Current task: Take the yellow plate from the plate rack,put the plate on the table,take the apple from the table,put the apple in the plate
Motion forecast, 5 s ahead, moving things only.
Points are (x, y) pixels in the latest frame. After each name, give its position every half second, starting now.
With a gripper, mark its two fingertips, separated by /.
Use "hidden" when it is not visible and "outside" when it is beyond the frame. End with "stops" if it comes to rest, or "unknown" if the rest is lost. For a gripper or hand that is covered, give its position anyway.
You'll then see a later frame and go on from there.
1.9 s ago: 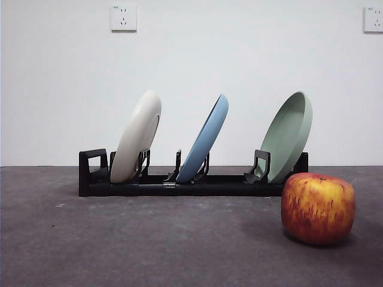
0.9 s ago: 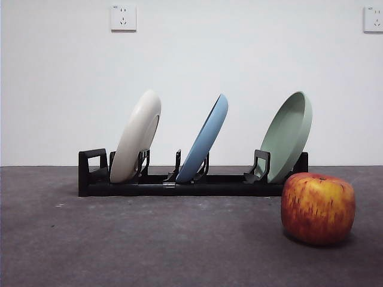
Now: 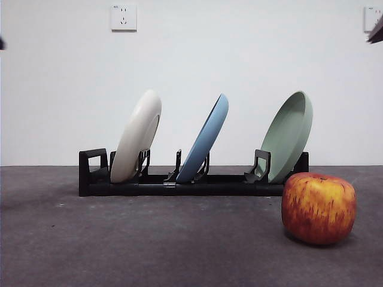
pale cream plate: (136, 137) (136, 137) (136, 137) (136, 137) (138, 133) (139, 94) (110, 27) (133, 72) (151, 179) (158, 218) (158, 220)
left gripper: (0, 66)/(4, 48) (60, 61)/(81, 43) (116, 69)/(138, 50) (133, 96)/(154, 82) (151, 96)/(159, 92) (161, 57)/(164, 56) outside (177, 56)/(181, 59) (192, 178)/(196, 184) (194, 142)/(230, 146) outside
right gripper: (367, 42)/(382, 63) (339, 45)/(367, 67) (330, 41)/(358, 63) (329, 41)/(357, 63) (329, 41)/(356, 63) (329, 41)/(356, 63) (329, 41)/(356, 63) (330, 42)/(357, 63) (333, 44)/(360, 64) (315, 35)/(352, 63) (282, 92)/(333, 111)

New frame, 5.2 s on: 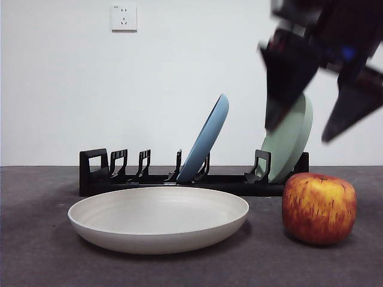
red and yellow apple: (318, 209) (320, 209) (270, 133) (204, 138) (164, 197) (161, 196) (159, 197) stops
left gripper: outside outside outside outside outside outside outside outside outside (15, 79)/(19, 75) (5, 98)/(10, 93)
right gripper: (269, 130)/(325, 141) (286, 227)/(354, 213) (238, 145)/(295, 137) (173, 149)/(228, 142) (132, 213)/(188, 199) (127, 203)/(186, 193) (132, 139)/(192, 144) (168, 31)/(214, 52) outside (347, 0)/(366, 20) outside

